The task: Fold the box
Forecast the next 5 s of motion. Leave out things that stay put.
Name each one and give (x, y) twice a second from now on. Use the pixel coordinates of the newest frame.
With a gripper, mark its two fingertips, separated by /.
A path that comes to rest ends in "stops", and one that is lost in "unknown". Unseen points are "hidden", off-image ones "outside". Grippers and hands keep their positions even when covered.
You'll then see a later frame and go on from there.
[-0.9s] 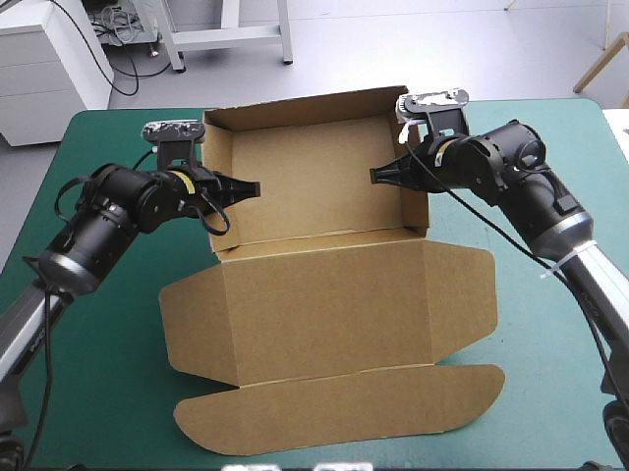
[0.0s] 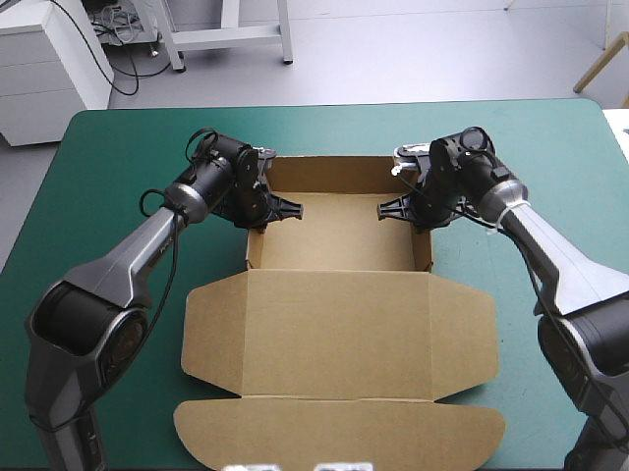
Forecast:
brown cardboard box: (339, 322) (338, 323) (337, 323) (337, 323) (337, 323) (337, 323) (337, 323) (344, 326) (423, 289) (498, 267) (557, 264)
left gripper: (258, 231)/(263, 231) (246, 227)/(276, 231) (228, 187)/(276, 188) (194, 135)/(246, 130) (74, 139)/(141, 140) (0, 225)/(67, 224) (0, 289)/(68, 290) (0, 298)/(68, 300) (0, 297)/(65, 299) (0, 296)/(63, 298) (0, 295)/(60, 297)
right gripper: (415, 231)/(421, 231) (400, 235)/(431, 231) (402, 213)/(449, 208) (416, 187)/(464, 183) (411, 215)/(458, 210) (393, 226)/(439, 220) (387, 235)/(434, 229) (405, 235)/(421, 233) (497, 203)/(503, 203) outside outside

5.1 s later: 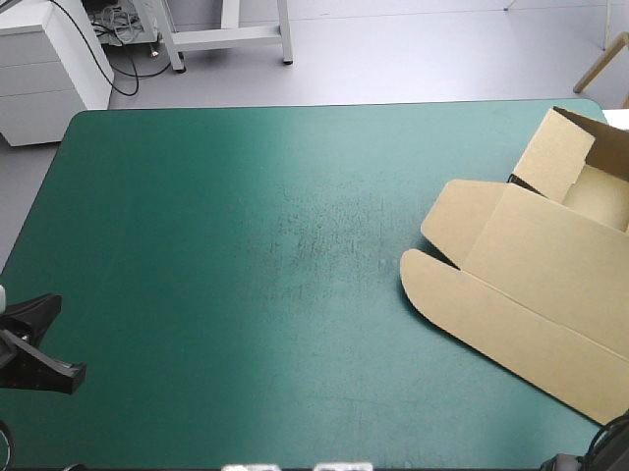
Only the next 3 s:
left gripper: (0, 294)/(60, 296) (0, 294)/(60, 296) (0, 295)/(50, 296) (0, 318)/(44, 321) (1, 351)/(68, 365) (11, 357)/(93, 376) (14, 354)/(96, 375)
right gripper: outside (607, 155)/(627, 162) (519, 155)/(585, 163) (509, 246)/(589, 247) (531, 328)/(614, 314) (555, 357)/(627, 344) (557, 354)/(627, 342)

